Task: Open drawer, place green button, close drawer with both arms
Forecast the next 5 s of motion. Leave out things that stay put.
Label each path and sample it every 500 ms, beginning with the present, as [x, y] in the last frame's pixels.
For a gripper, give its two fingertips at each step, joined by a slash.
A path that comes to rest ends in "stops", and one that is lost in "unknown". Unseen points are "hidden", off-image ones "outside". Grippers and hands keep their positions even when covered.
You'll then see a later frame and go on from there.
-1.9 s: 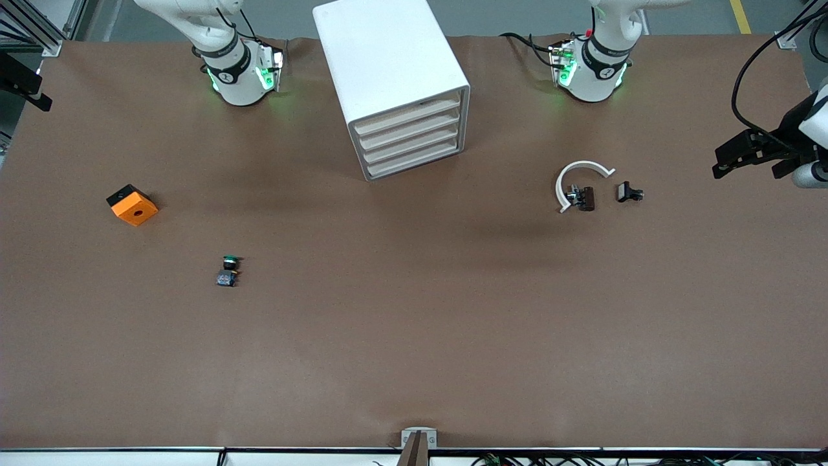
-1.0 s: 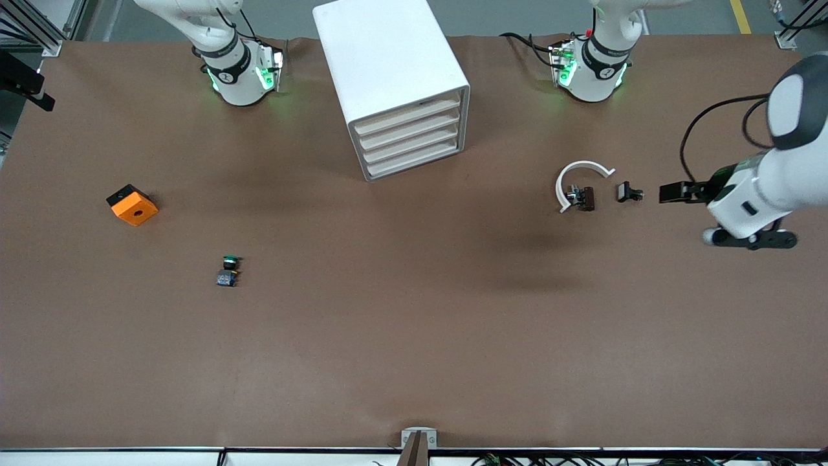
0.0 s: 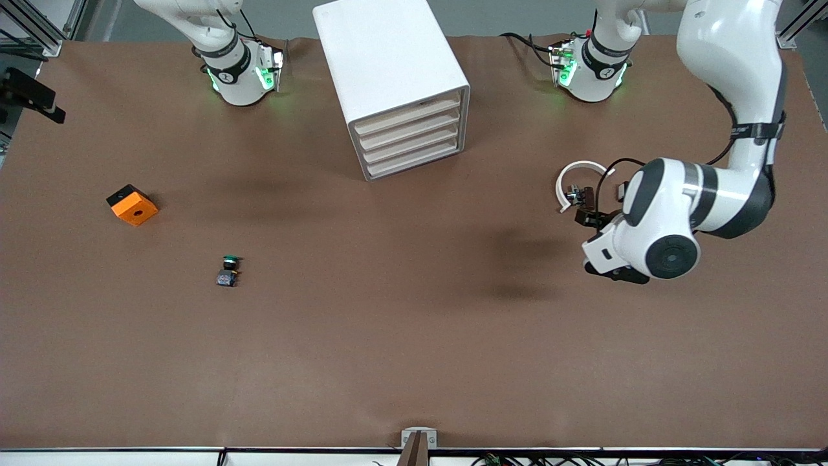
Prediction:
robot's left gripper: [586, 214]/[625, 222] [564, 216]/[603, 214] [554, 211]/[592, 201] [528, 209]/[553, 181] [498, 215]/[510, 183] [486, 215]/[490, 185] [468, 188]/[472, 163] [456, 170]/[458, 154] [453, 157]/[454, 145] [451, 144]/[453, 133] [448, 133]/[449, 122]
robot's right gripper: [8, 119]/[62, 119] [52, 169]/[99, 169] [53, 199]/[98, 201] [123, 252]/[161, 255] [169, 270]/[204, 273] [189, 276]/[221, 280] [206, 279]/[238, 282] [208, 279]/[239, 282] [211, 277]/[241, 282] [221, 279]/[235, 282] [222, 271]/[236, 275]

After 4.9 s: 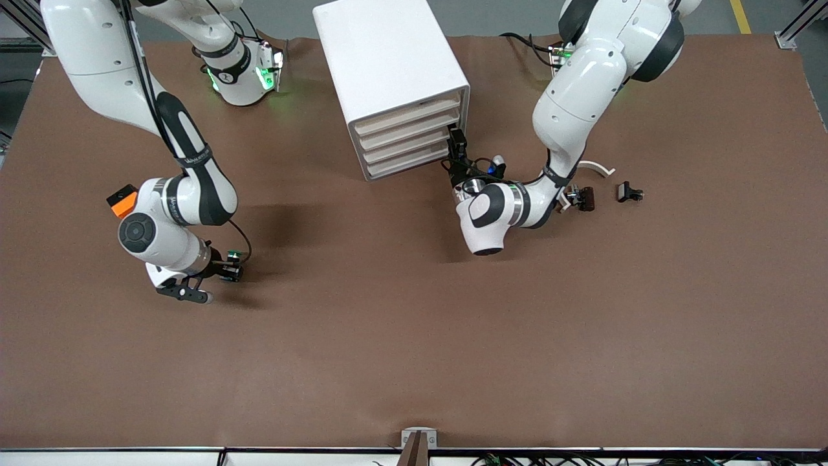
green push button: [230, 267] [225, 262] [219, 258] [225, 255] [251, 251] [312, 228] [374, 193] [404, 172] [425, 164] [435, 163] [438, 159]
white drawer: [405, 128] [406, 131] [407, 133] [410, 141] [416, 156] [420, 166] stops
robot's left gripper: [448, 133]/[449, 123] [448, 129]/[448, 126] [448, 130]/[449, 127] [459, 151]/[459, 148] [462, 168]/[463, 164] [467, 175]/[468, 171] [467, 184]/[469, 171] [472, 210]/[479, 184] [487, 228]/[502, 196] [513, 268]/[527, 232] [521, 298]/[538, 265]
robot's right gripper: [223, 273]/[237, 276] [206, 265]/[220, 269] [204, 263]/[218, 267] [210, 262]/[224, 267] [241, 256]/[255, 263] [303, 232]/[316, 241] [359, 196]/[372, 206] [389, 171]/[401, 181] [415, 169]/[427, 178] [421, 167]/[432, 175] [425, 163]/[436, 172]

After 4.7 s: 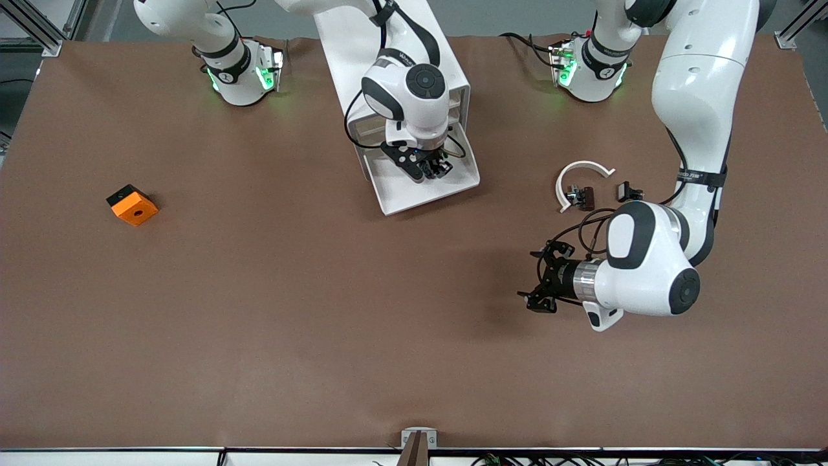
white drawer: [420, 167] [420, 167] [420, 167] [420, 167] [420, 167] [420, 167] [420, 167] [420, 167] [417, 159] [413, 148] [408, 136]
robot's left gripper: [520, 292]/[532, 255] [502, 300]/[524, 271] [472, 294]/[502, 273] [463, 287]/[494, 269] [458, 273]/[490, 257] [448, 256]/[481, 242] [432, 234]/[464, 223] [421, 218]/[454, 209] [412, 204]/[445, 196] [399, 189]/[430, 178] [388, 179]/[416, 163]
robot's right gripper: [423, 165]/[434, 175] [427, 160]/[437, 169] [427, 159]/[440, 171] [417, 157]/[443, 179] [354, 177]/[388, 197] [204, 212]/[246, 227] [81, 196]/[127, 202] [18, 177]/[68, 180] [10, 177]/[61, 180] outside/[44, 155] outside/[28, 141]

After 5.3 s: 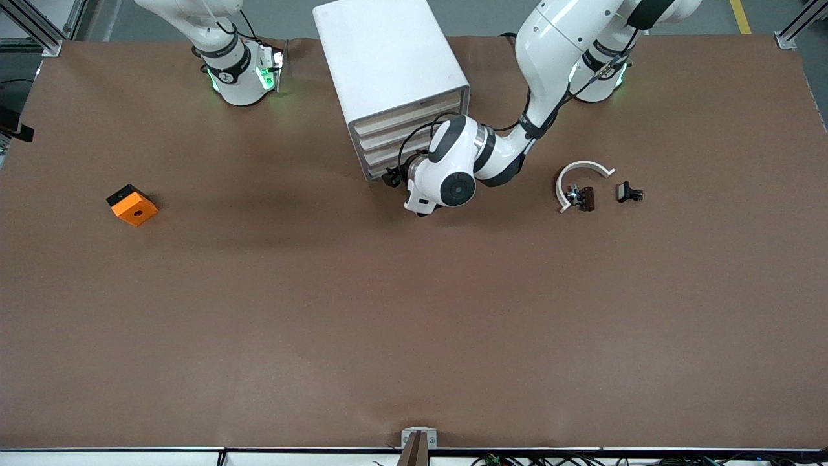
robot's left gripper: [388, 170]/[416, 154] [390, 165]/[417, 149] [407, 195]/[436, 179] [469, 239]/[501, 225] [563, 205]/[601, 207] [660, 164]/[700, 178] [694, 142]/[736, 160] [690, 151]/[734, 168] [692, 164]/[741, 174] [714, 168]/[767, 174] [728, 167]/[783, 165]
robot's right gripper: outside/[30, 136] outside/[34, 133] outside/[50, 128] outside/[45, 123] outside/[41, 121] stops

